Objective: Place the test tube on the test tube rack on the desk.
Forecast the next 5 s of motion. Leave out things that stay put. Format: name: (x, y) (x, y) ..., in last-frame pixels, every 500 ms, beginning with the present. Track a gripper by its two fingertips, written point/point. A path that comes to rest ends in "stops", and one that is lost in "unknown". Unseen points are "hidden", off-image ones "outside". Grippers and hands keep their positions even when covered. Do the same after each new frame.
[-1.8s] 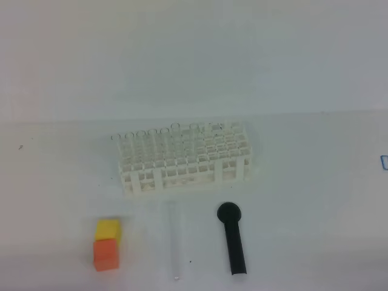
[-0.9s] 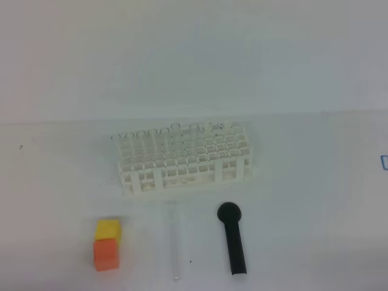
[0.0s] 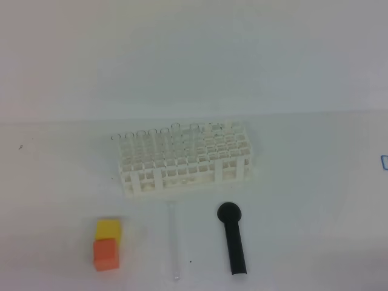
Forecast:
left gripper: outside outside (58, 175)/(70, 190) (70, 178)/(81, 193) (79, 162)/(89, 178) (113, 154)/(119, 169) (123, 113)/(128, 129) (127, 105)/(132, 122) (138, 125)/(143, 142) (113, 177)/(117, 191) (87, 225)/(92, 236)

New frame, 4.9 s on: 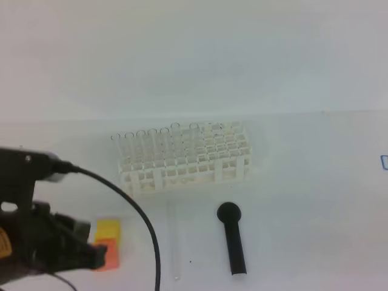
left gripper: (85, 225)/(89, 235) (95, 224)/(108, 241) (107, 224)/(123, 240) (118, 227)/(133, 235) (130, 241)/(150, 248) (150, 270)/(177, 275) (141, 278)/(167, 282) (147, 277)/(173, 277) (157, 273)/(183, 271) (158, 266)/(183, 265) (166, 263)/(188, 263)

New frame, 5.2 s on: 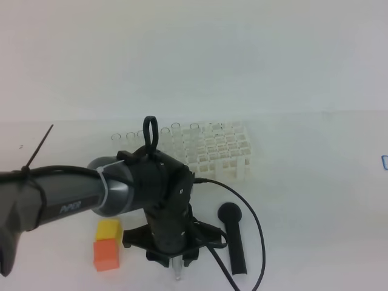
clear glass test tube: (175, 241) (174, 241) (181, 217) (179, 209) (177, 202) (169, 203) (174, 187) (177, 171) (180, 156) (210, 173) (226, 185)
left gripper: (166, 265)/(187, 264) (168, 265)/(180, 266) (176, 239)/(189, 241) (170, 234)/(182, 237) (164, 229)/(175, 232) (155, 227)/(169, 232) (161, 210)/(175, 216) (167, 195)/(182, 200) (173, 180)/(188, 185) (202, 197)/(216, 204) (214, 207)/(228, 217)

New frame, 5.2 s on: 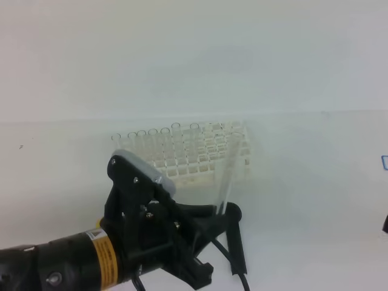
clear glass test tube: (226, 187) (164, 142) (159, 164) (175, 187) (184, 166) (200, 160) (199, 158) (197, 156) (194, 152) (195, 154) (224, 126)
left gripper: (213, 208)/(227, 218) (167, 165)/(178, 178) (162, 187)/(172, 196) (170, 204)/(178, 218) (183, 186)/(193, 199) (200, 180)/(210, 193) (199, 178)/(210, 191) (197, 176)/(208, 188) (196, 173)/(207, 185) (194, 174)/(211, 186) (199, 184)/(212, 193)
right gripper: (387, 218)/(384, 229) (338, 199)/(333, 216) (275, 216)/(274, 230) (257, 180)/(256, 193) (238, 144)/(235, 162) (222, 115)/(218, 140) (218, 109)/(213, 135) (199, 111)/(195, 137) (178, 121)/(175, 143) (178, 124)/(175, 139) (204, 92)/(201, 109)

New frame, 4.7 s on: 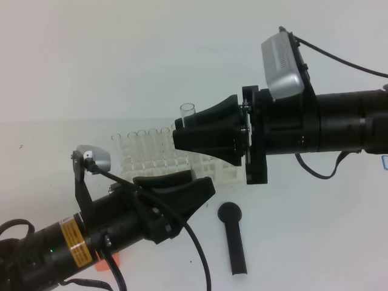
clear glass test tube: (195, 154) (243, 108) (312, 115) (367, 148) hidden hidden hidden (387, 217) stops
left gripper: (190, 174)/(213, 185) (205, 190)/(212, 198) (200, 184)/(207, 196) (108, 159)/(116, 171) (78, 195)/(85, 206) (90, 231)/(95, 241) (95, 242)/(99, 250) (41, 231)/(49, 238) outside outside outside
right gripper: (177, 125)/(175, 139) (222, 70)/(218, 89) (288, 81)/(282, 103) (348, 119)/(341, 144) (376, 151)/(369, 177) (379, 160)/(371, 186) (378, 164)/(371, 191) (376, 185)/(371, 212) (375, 191)/(370, 218) stops

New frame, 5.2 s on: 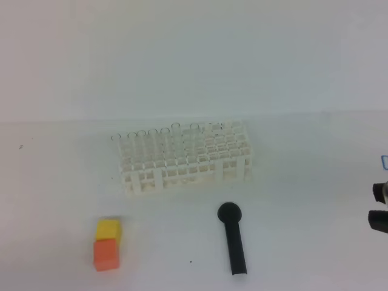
clear glass test tube: (387, 219) (387, 216) (387, 215) (387, 214) (387, 206) (386, 176) (361, 148) (301, 140) (242, 131) (206, 127) (204, 128)
right gripper: (375, 192)/(370, 219) (370, 187)/(366, 216) (370, 186)/(366, 215) (370, 185)/(366, 214) (375, 176)/(368, 202) (380, 145)/(371, 160) (353, 116)/(347, 123) (297, 110)/(288, 117) (241, 104)/(230, 111) (206, 101)/(194, 108) (204, 103)/(192, 110)

